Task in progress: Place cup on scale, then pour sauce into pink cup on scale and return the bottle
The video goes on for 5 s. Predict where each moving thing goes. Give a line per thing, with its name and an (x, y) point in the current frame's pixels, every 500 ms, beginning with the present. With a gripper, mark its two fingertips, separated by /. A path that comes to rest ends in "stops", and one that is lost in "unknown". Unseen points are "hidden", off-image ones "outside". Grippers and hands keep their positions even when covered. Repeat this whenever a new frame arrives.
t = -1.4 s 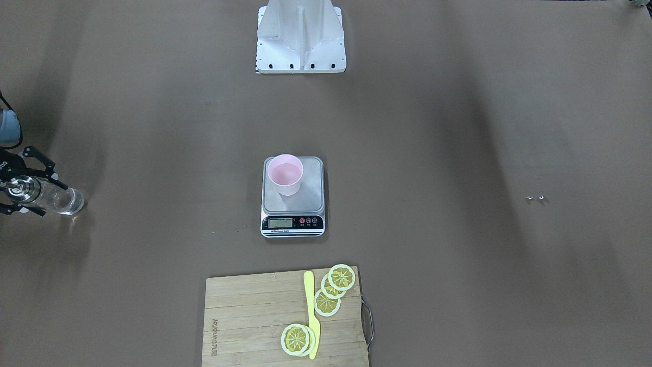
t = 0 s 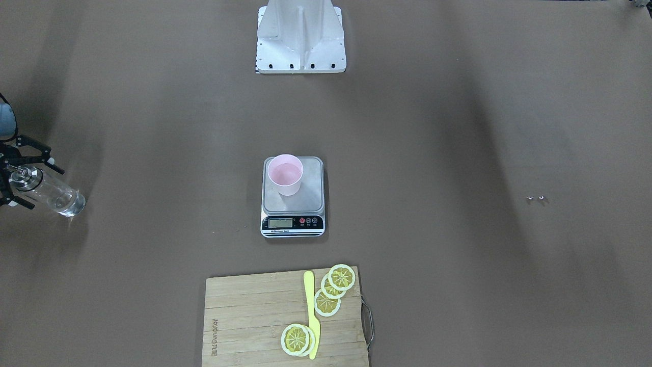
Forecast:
robot's right gripper: (65, 176)/(36, 207) (62, 166)/(34, 197) (47, 152)/(20, 183) (13, 144)/outside outside outside outside outside outside outside outside

